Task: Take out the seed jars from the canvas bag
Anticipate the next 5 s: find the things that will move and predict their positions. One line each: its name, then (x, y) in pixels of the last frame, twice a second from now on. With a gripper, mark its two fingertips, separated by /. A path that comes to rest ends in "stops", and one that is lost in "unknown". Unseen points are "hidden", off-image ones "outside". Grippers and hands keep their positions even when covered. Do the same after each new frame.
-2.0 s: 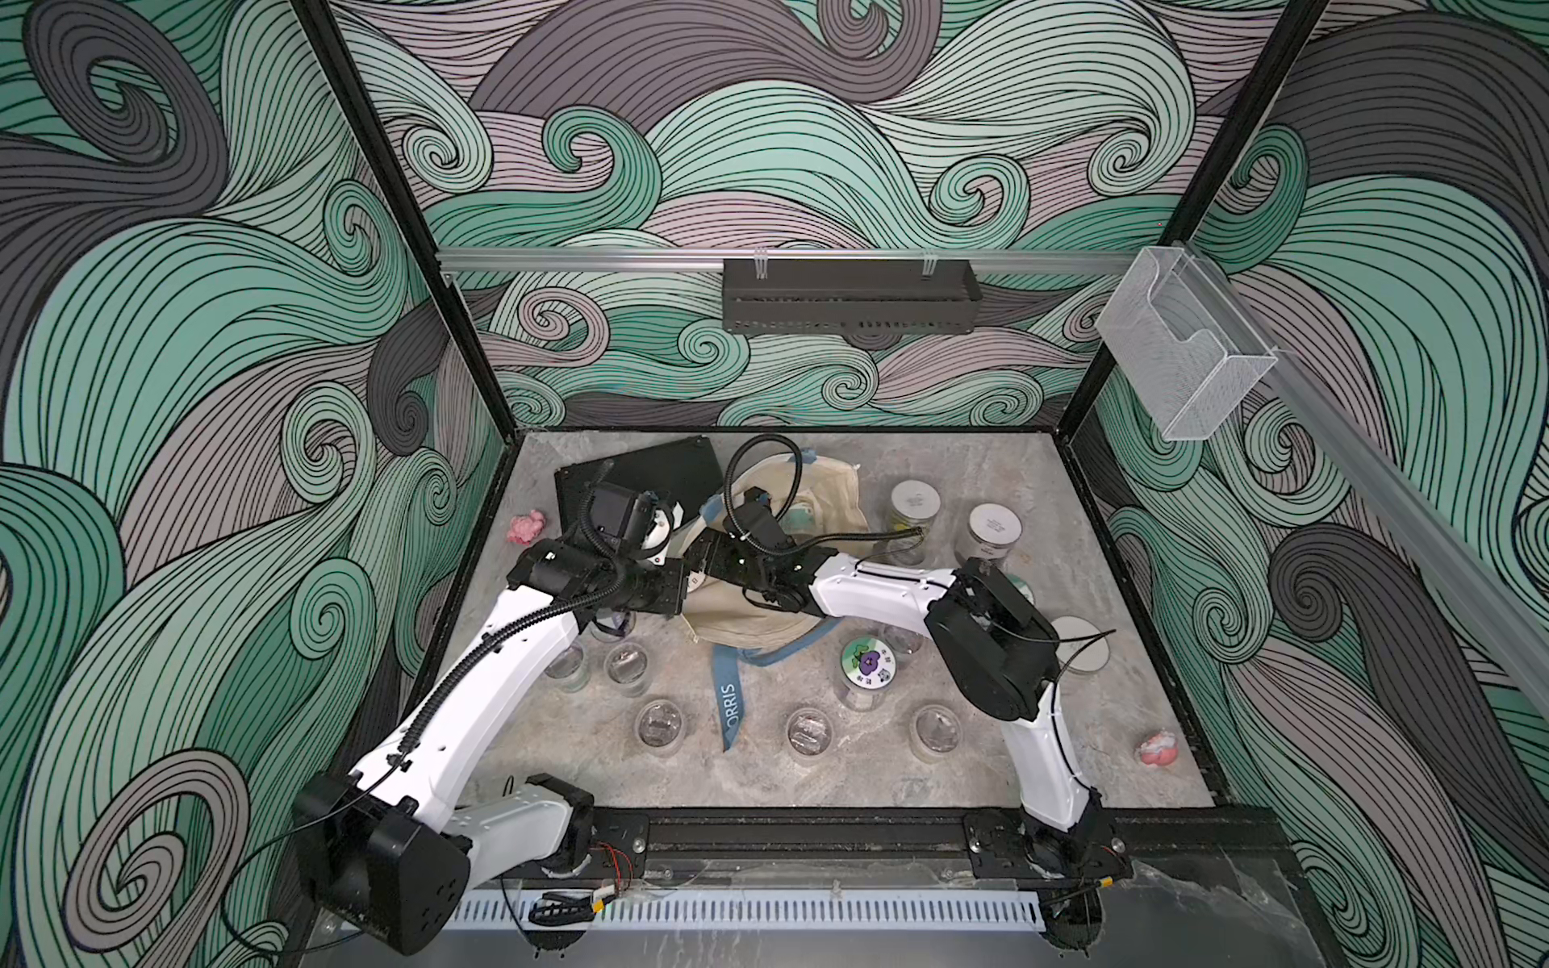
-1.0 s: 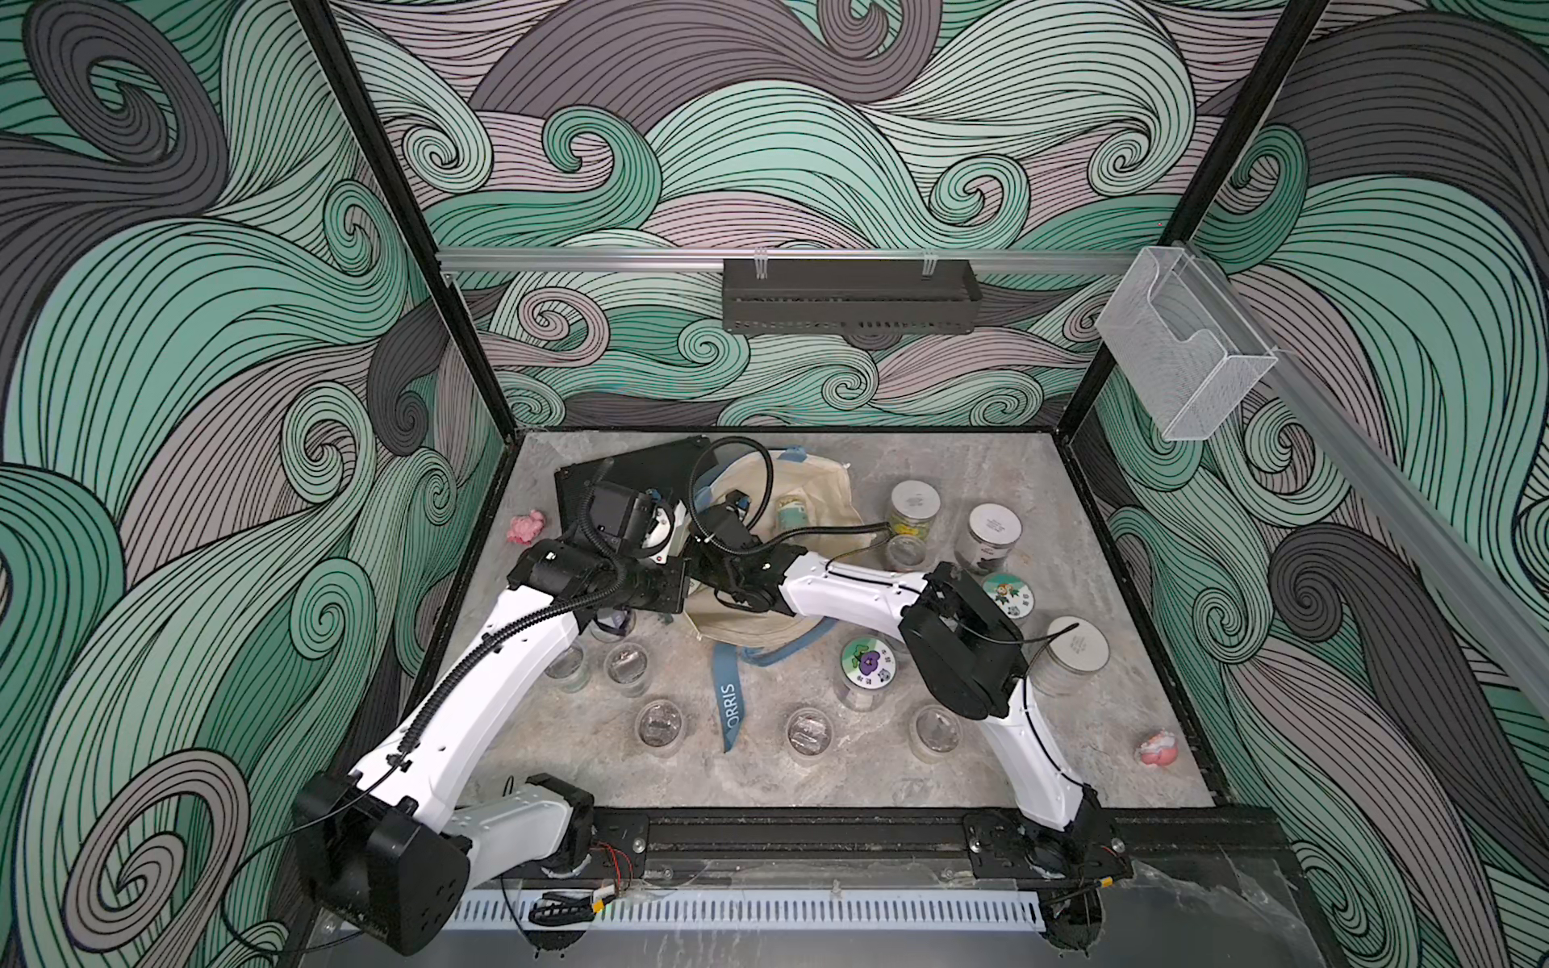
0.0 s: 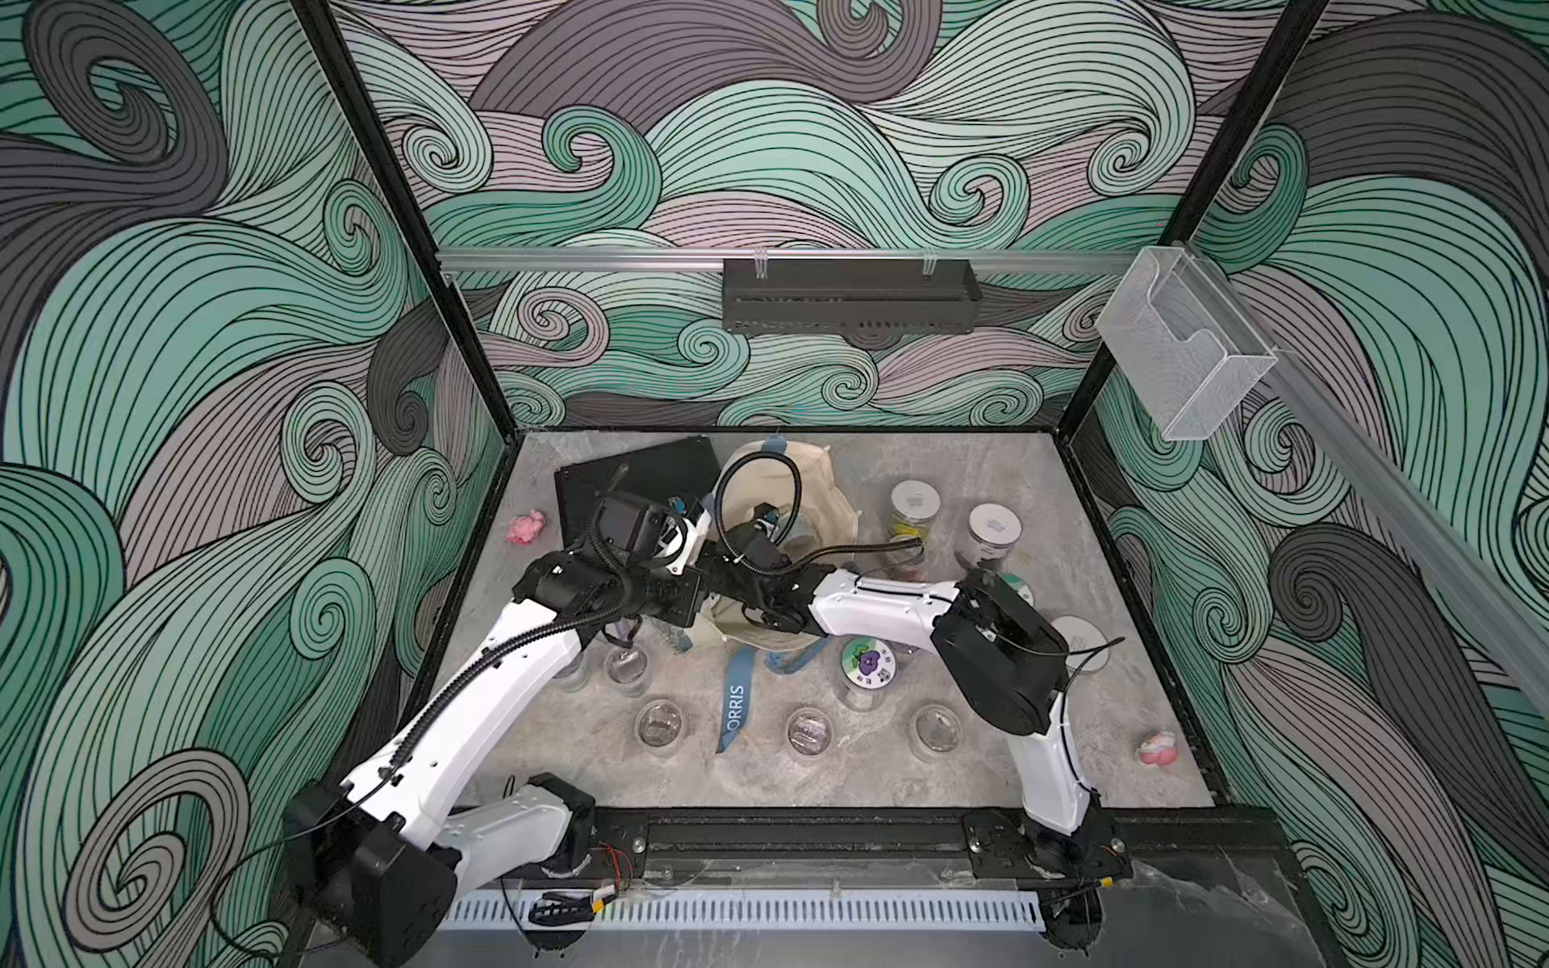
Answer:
robot's right gripper: (692, 558)/(739, 576) (690, 554)/(734, 577) (700, 552)/(739, 571) (727, 544)/(760, 557) (705, 555)/(751, 571) (696, 560)/(743, 578) (708, 560)/(745, 573) (733, 537)/(774, 547) (831, 537)/(877, 543) (975, 624)/(1030, 640) (997, 701)/(1056, 729)

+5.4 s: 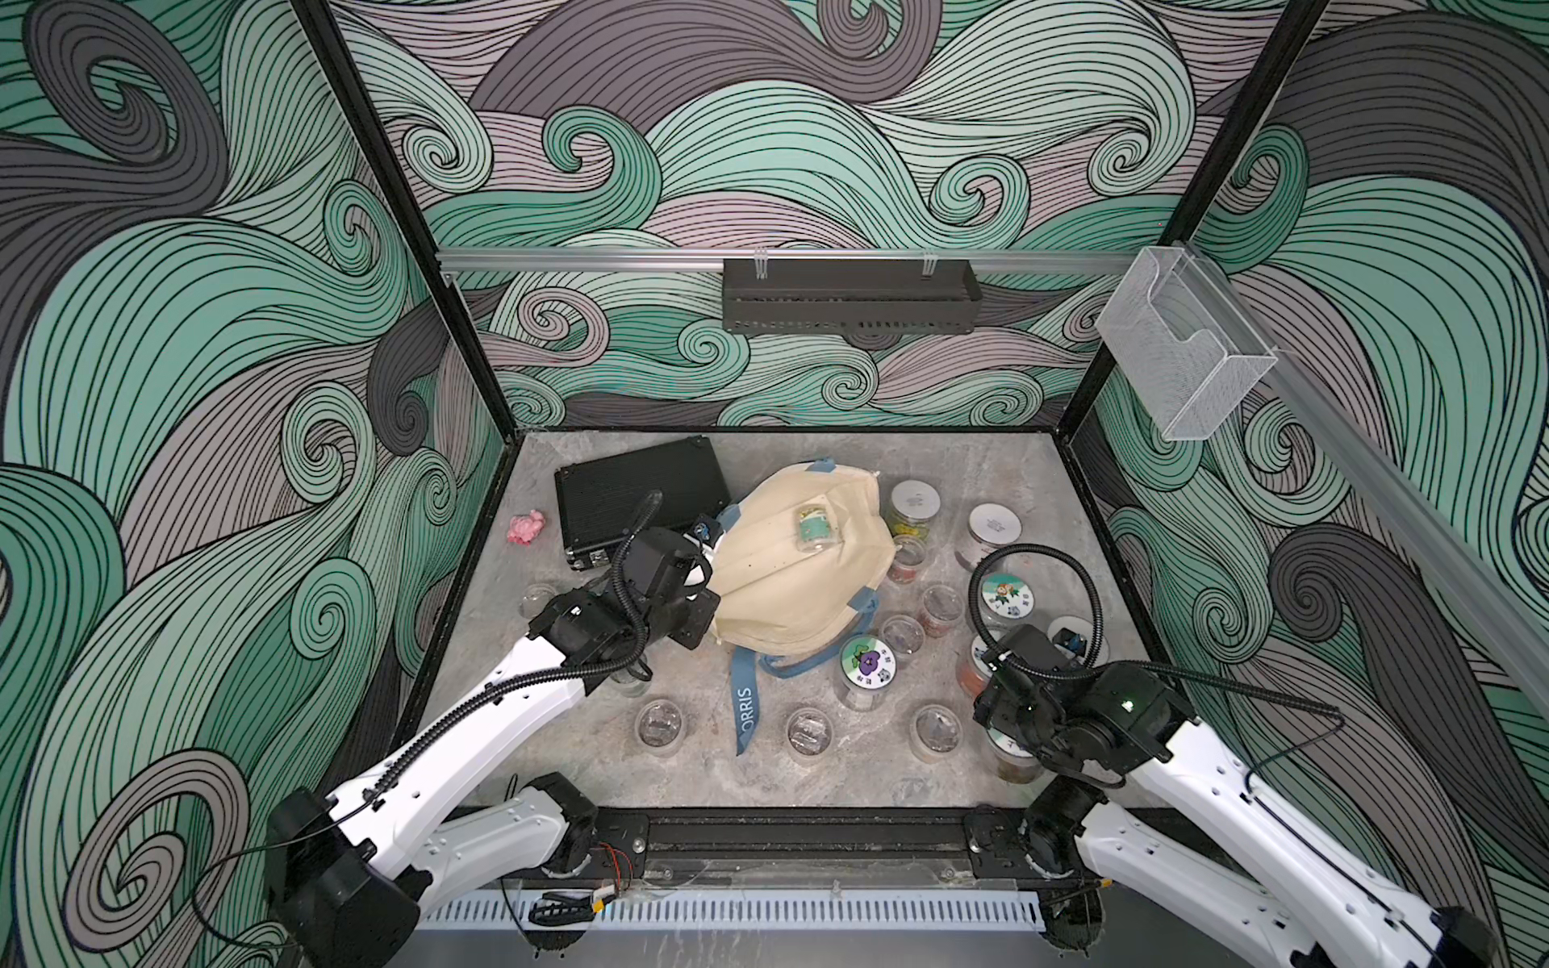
seed jar with orange-flower lid: (1014, 748) (998, 733) (983, 719) stops
robot's left gripper: (698, 590)/(701, 592) (705, 597)/(708, 599) (718, 610)/(721, 612) (718, 617)/(720, 619) (715, 611)/(718, 613) (712, 594)/(714, 596) stops
robot's right gripper: (986, 707)/(1042, 739) (966, 691)/(1024, 731) (962, 663)/(1022, 704) (895, 610)/(944, 616) (781, 555)/(818, 548) (783, 533)/(820, 527) (790, 526)/(827, 520) (780, 528)/(819, 522) (769, 540)/(815, 534) (772, 531)/(811, 533) (768, 524)/(802, 528)

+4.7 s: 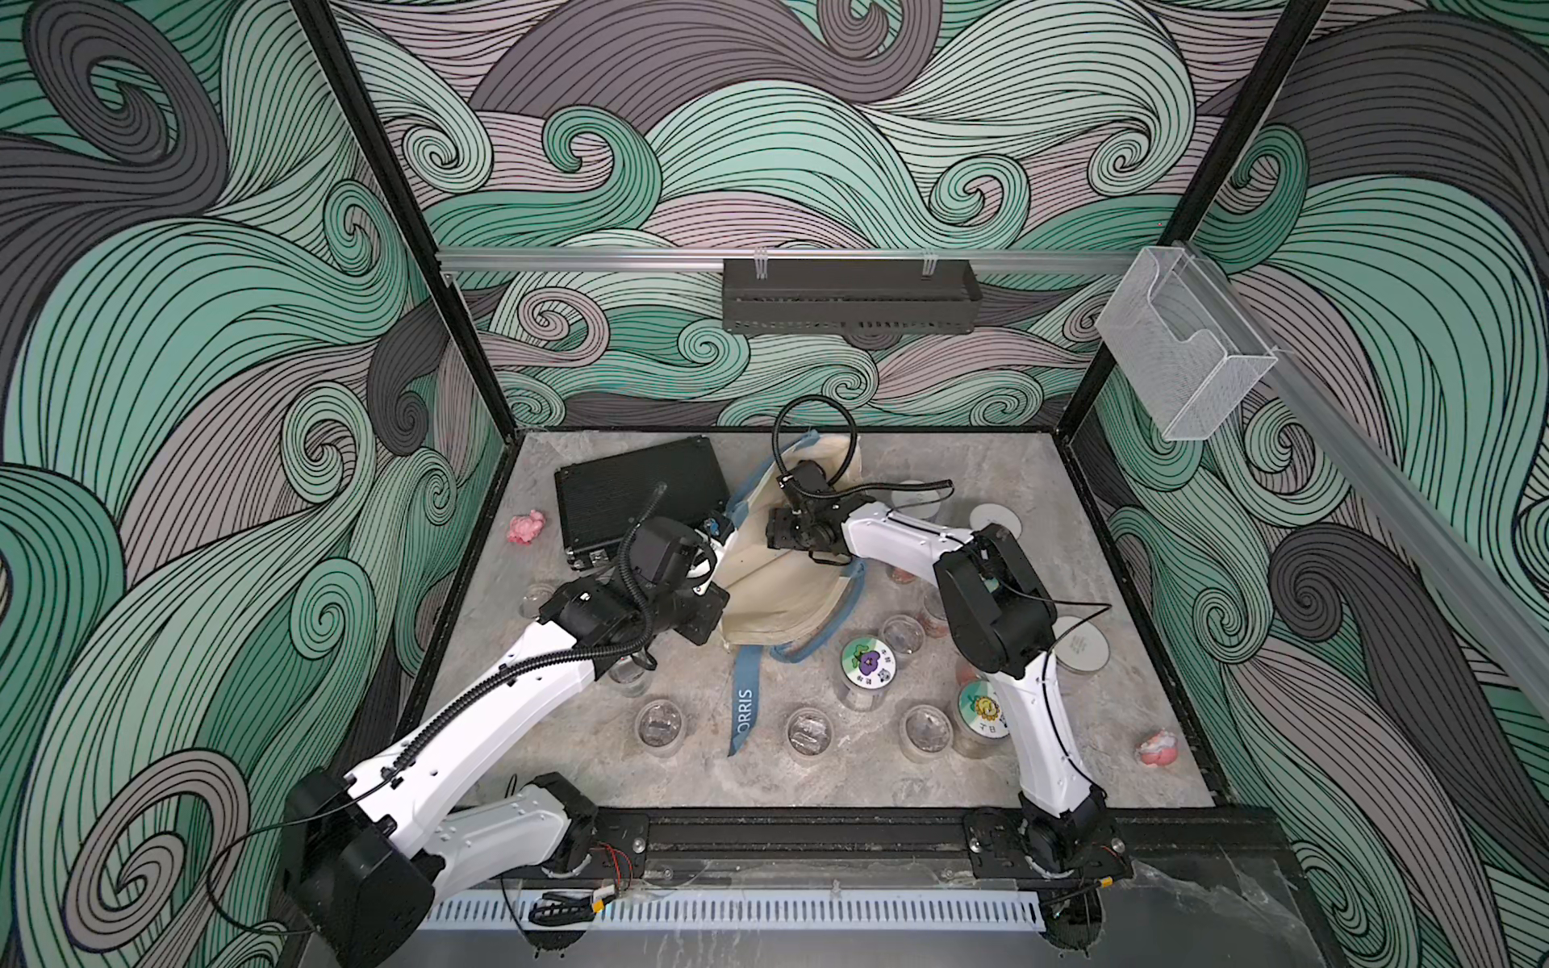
beige canvas bag with blue straps: (791, 547) (789, 547) (772, 532) (758, 510) stops
small clear seed jar: hidden hidden (787, 484) (828, 494) (869, 514) (877, 550) (861, 568) (829, 605) (788, 663) (766, 705) (760, 723)
robot's left gripper: (713, 592)/(716, 594) (708, 590)/(711, 591) (697, 560)/(700, 561) (664, 510)/(667, 510) (652, 481)/(654, 481) (630, 504)/(675, 489) (612, 505)/(673, 492) (657, 563)/(717, 577) (609, 536)/(672, 529) (578, 538)/(634, 514) (557, 543)/(612, 515)
robot's right gripper: (772, 530)/(808, 532) (763, 516)/(796, 522) (769, 498)/(798, 506) (803, 499)/(830, 508) (855, 531)/(882, 541) (863, 570)/(886, 581) (847, 590)/(867, 603) (819, 605)/(839, 624) (772, 683)/(803, 696) (733, 720)/(775, 730) (733, 733)/(778, 742)

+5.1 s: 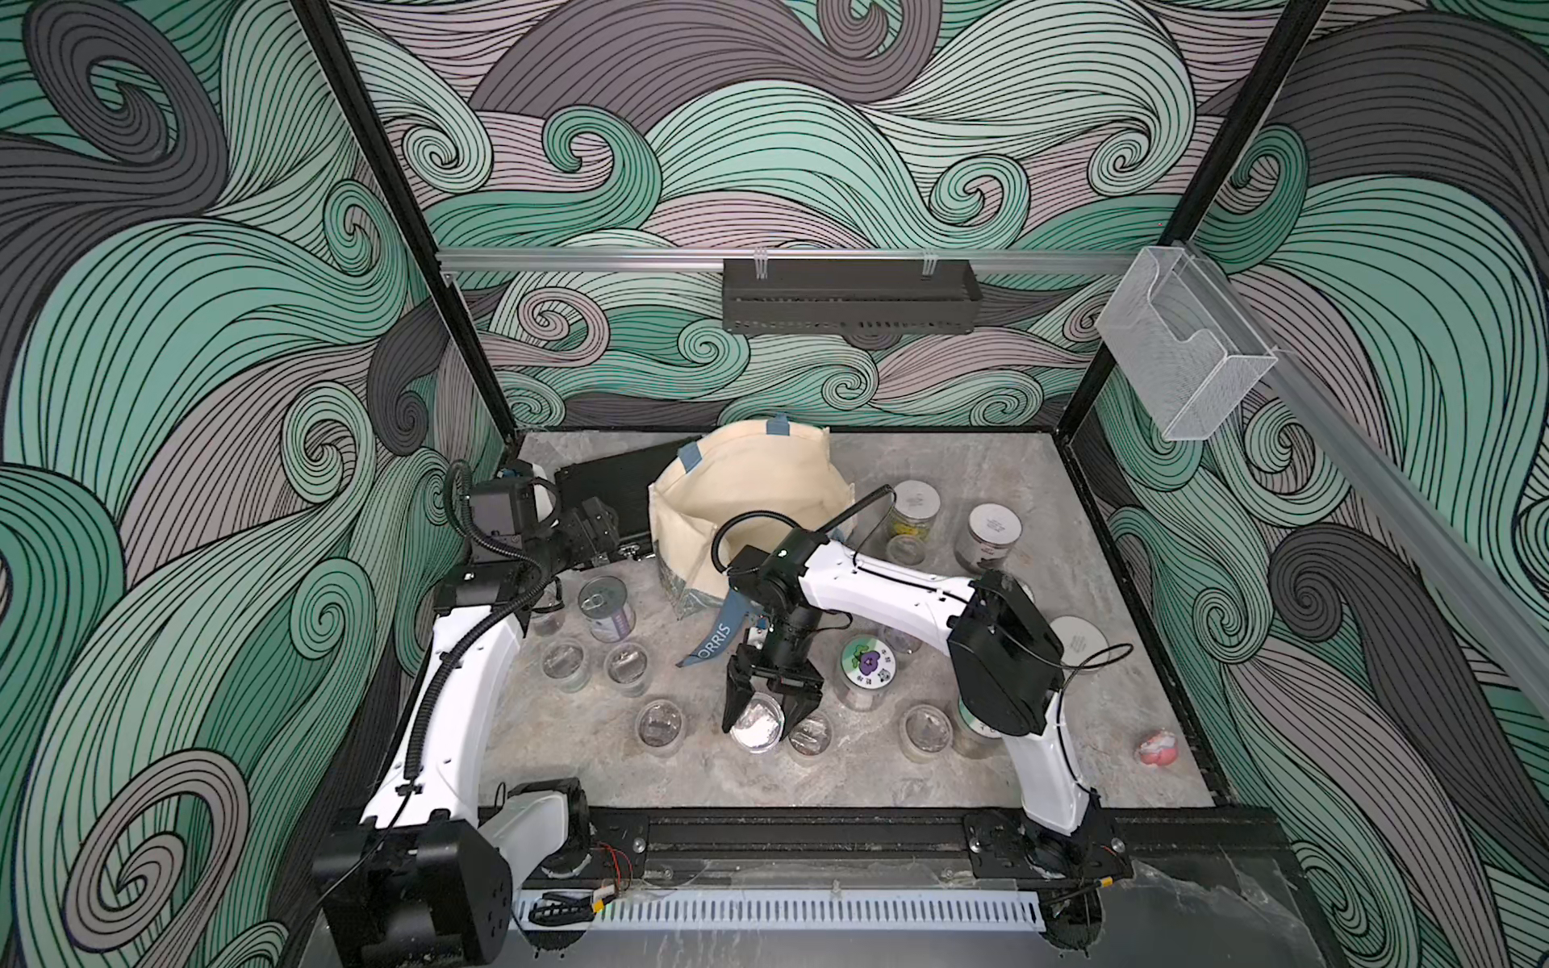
robot's left gripper: (556, 542)/(612, 515) (555, 544)/(611, 516) (555, 541)/(611, 514) (561, 540)/(616, 514) (572, 540)/(624, 516) (585, 521)/(631, 497) (617, 476)/(638, 463) (668, 523)/(690, 512) (662, 519)/(685, 508) (654, 509)/(680, 496) (586, 524)/(643, 502)
robot's right gripper: (733, 729)/(778, 737) (732, 713)/(778, 722) (721, 707)/(776, 717) (710, 652)/(773, 659) (743, 642)/(804, 632) (786, 623)/(830, 607) (794, 560)/(798, 559) (783, 500)/(787, 500) (795, 508)/(804, 509) (793, 507)/(807, 509) (873, 536)/(928, 532)

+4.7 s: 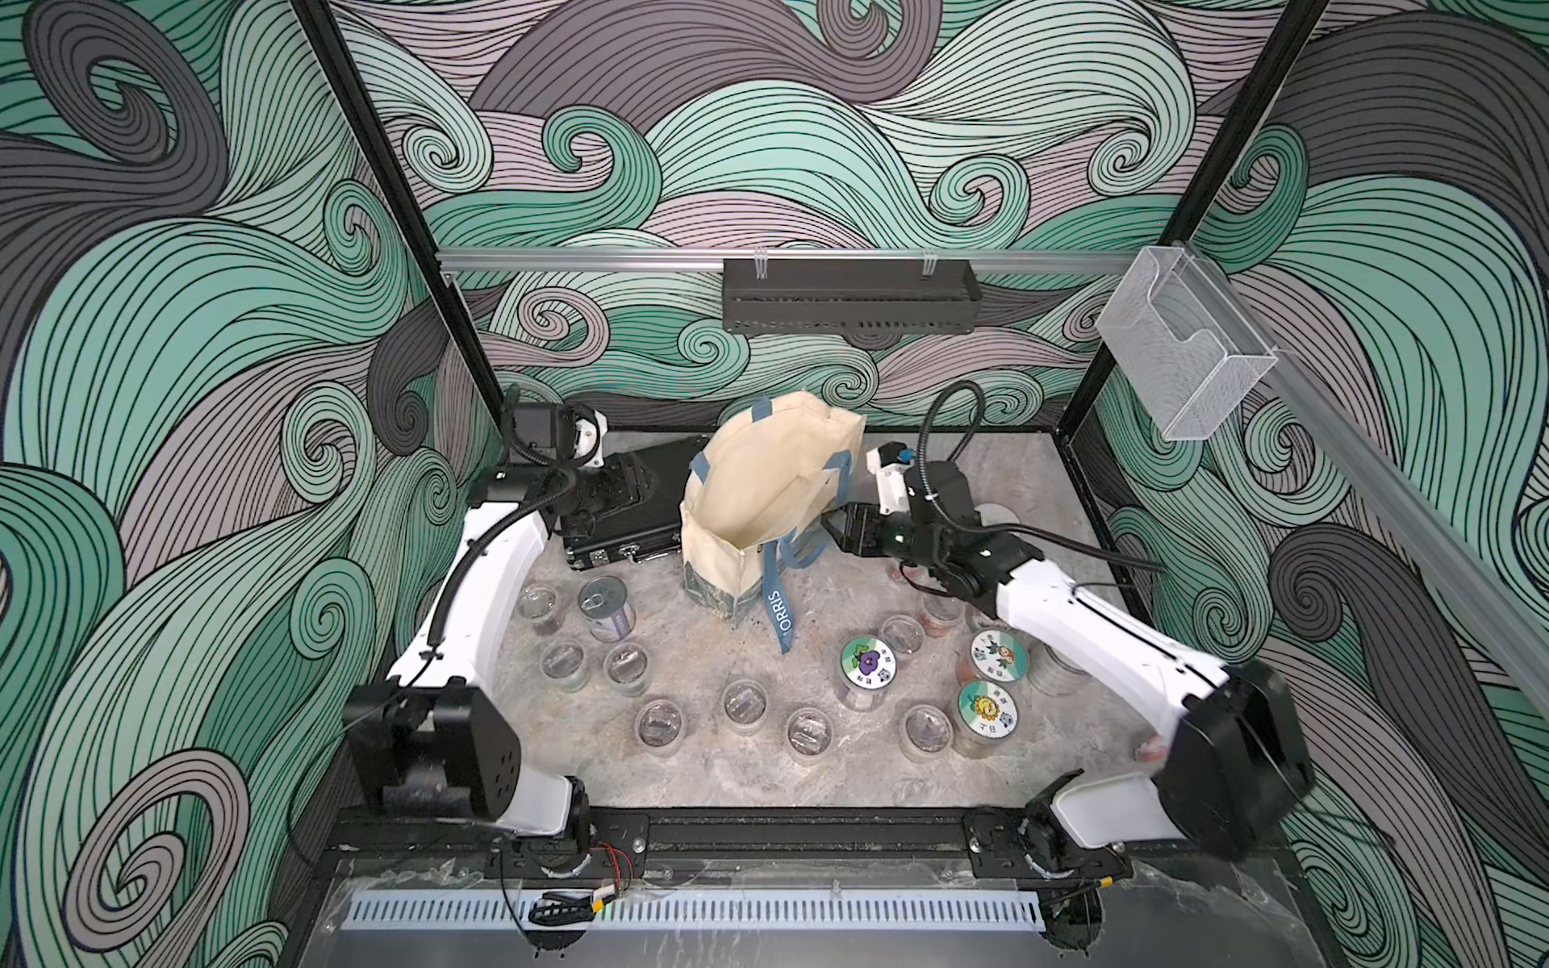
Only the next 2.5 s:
robot's left gripper: (626, 495)/(658, 481) (564, 560)/(624, 534) (549, 590)/(612, 566) (546, 587)/(610, 572) (559, 564)/(619, 556) (561, 555)/(618, 547)
robot's right gripper: (823, 518)/(851, 519) (932, 559)/(998, 551) (990, 567)/(1064, 573) (1000, 566)/(1068, 580) (981, 558)/(1044, 568) (970, 545)/(1030, 551)

